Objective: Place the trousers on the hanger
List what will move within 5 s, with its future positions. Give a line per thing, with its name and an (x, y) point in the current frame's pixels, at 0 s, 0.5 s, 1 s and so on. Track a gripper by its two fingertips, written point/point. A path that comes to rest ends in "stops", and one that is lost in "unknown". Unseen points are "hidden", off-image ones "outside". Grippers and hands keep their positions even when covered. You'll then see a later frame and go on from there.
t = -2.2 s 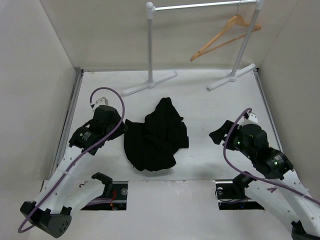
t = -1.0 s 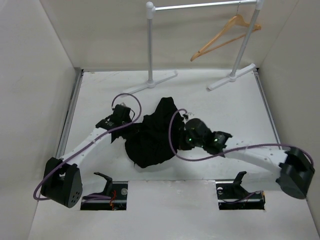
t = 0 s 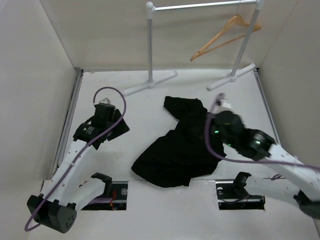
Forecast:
black trousers: (182, 145) (182, 145) (169, 130) (145, 101) (144, 104) (155, 128) (155, 128) (153, 127) (162, 126) (170, 125) (170, 125)
robot's left gripper: (119, 133)/(128, 128) (134, 156)/(146, 153) (150, 153)/(152, 152) (85, 59)/(86, 58) (121, 112)/(123, 111) (133, 135)/(141, 129) (115, 148)/(125, 141) (118, 146)/(119, 145) (108, 143)/(109, 142) (120, 140)/(126, 135) (117, 142)/(125, 135)
robot's right gripper: (190, 131)/(191, 131) (220, 148)/(231, 156) (201, 143)/(201, 143) (181, 54)/(181, 54) (205, 80)/(205, 80) (217, 91)/(219, 92) (209, 130)/(218, 137) (208, 113)/(208, 113) (209, 78)/(209, 78) (187, 98)/(199, 99) (202, 115)/(205, 116)

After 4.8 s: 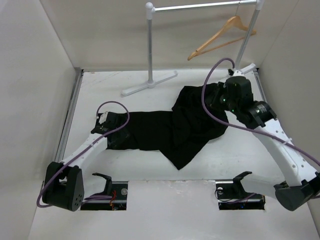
black trousers: (170, 125) (169, 125) (167, 128) (164, 150) (163, 157) (162, 157) (162, 157) (164, 157) (164, 154) (161, 148) (144, 125)
robot's left gripper: (120, 142)/(127, 136) (115, 141)/(121, 134) (106, 135)/(107, 134) (88, 122)/(89, 121) (89, 130)/(93, 122) (136, 126)/(144, 120) (157, 130)/(166, 127) (167, 133)/(176, 130) (186, 143)/(195, 143) (166, 121)/(168, 120) (135, 101)/(138, 99)
robot's right gripper: (206, 100)/(208, 100) (194, 118)/(205, 122) (199, 117)/(199, 117) (197, 184)/(209, 181) (214, 155)/(224, 161) (215, 138)/(227, 144) (194, 116)/(205, 118) (223, 118)/(223, 118) (233, 136)/(233, 136) (224, 128)/(224, 128) (215, 107)/(215, 107)

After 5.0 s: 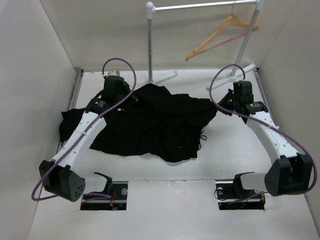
black trousers: (143, 124) (150, 126) (150, 127) (150, 126) (149, 126) (150, 130) (150, 130) (150, 130) (150, 130) (154, 127) (165, 122)
robot's left gripper: (135, 101)/(138, 99) (123, 111)/(132, 105) (138, 101)/(145, 94) (143, 96)/(144, 95) (158, 74)/(160, 74) (156, 127)/(166, 125) (133, 108)/(139, 100) (134, 113)/(139, 105) (128, 95)/(128, 94) (102, 76)/(103, 74) (89, 85)/(94, 80)
robot's right gripper: (215, 106)/(215, 106) (220, 116)/(224, 119) (200, 146)/(210, 150) (207, 146)/(217, 153) (207, 137)/(215, 143) (208, 134)/(216, 140) (202, 135)/(210, 140) (200, 135)/(210, 141) (210, 129)/(219, 137) (222, 127)/(222, 127) (246, 105)/(251, 114)

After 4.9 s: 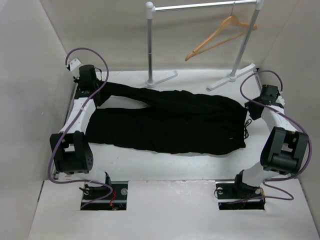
black trousers: (166, 122) (163, 120) (163, 120) (162, 121) (161, 122) (161, 123) (160, 124) (161, 130) (161, 134) stops
robot's left gripper: (89, 82)/(93, 79) (83, 114)/(91, 105) (89, 158)/(92, 147) (85, 144)/(86, 143) (80, 152)/(82, 144) (103, 136)/(107, 128) (116, 152)/(120, 148) (120, 159)/(121, 157) (107, 127)/(111, 119) (93, 101)/(96, 94) (97, 102)/(98, 101)
robot's right gripper: (246, 107)/(250, 114) (227, 110)/(229, 111) (215, 136)/(222, 141) (211, 139)/(218, 144) (216, 140)/(224, 146) (227, 144)/(233, 150) (231, 150)/(231, 150) (244, 151)/(249, 158) (227, 134)/(227, 134) (199, 139)/(199, 139) (200, 139)/(201, 139)

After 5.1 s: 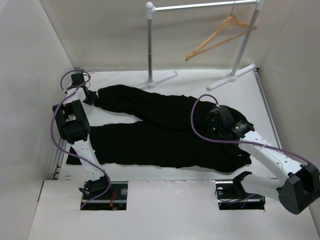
robot's left gripper: (96, 102)/(97, 101) (84, 84)/(84, 83) (96, 55)/(96, 53) (74, 114)/(75, 110) (120, 110)/(124, 105) (166, 148)/(171, 147) (167, 155)/(173, 154) (150, 157)/(159, 154) (99, 147)/(102, 140) (87, 167)/(89, 162) (89, 169)/(90, 166)
robot's right gripper: (201, 137)/(203, 138) (206, 132)/(212, 135) (205, 130)/(212, 133) (205, 130)/(213, 134) (228, 118)/(231, 120) (238, 111)/(246, 118) (243, 116)/(243, 116) (247, 104)/(250, 109) (224, 111)/(224, 111) (206, 140)/(211, 142) (206, 142)/(211, 144)

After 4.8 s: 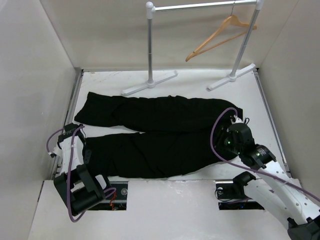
black trousers: (157, 136) (157, 136) (157, 136) (157, 136) (157, 136) (157, 134) (157, 128) (157, 122) (158, 120) (158, 114) (158, 113)
robot's left gripper: (85, 171)/(88, 164) (94, 172)/(97, 165) (86, 133)/(89, 124) (104, 99)/(111, 92) (104, 101)/(108, 97) (104, 96)/(105, 95) (99, 80)/(101, 78) (95, 109)/(101, 101) (95, 146)/(98, 141) (95, 131)/(97, 129) (86, 134)/(90, 125)
robot's right gripper: (206, 142)/(211, 144) (208, 137)/(213, 139) (211, 130)/(211, 130) (231, 100)/(237, 107) (233, 105)/(239, 111) (238, 103)/(238, 103) (243, 85)/(243, 86) (235, 87)/(241, 94) (202, 115)/(204, 116) (208, 128)/(211, 130) (206, 132)/(214, 136)

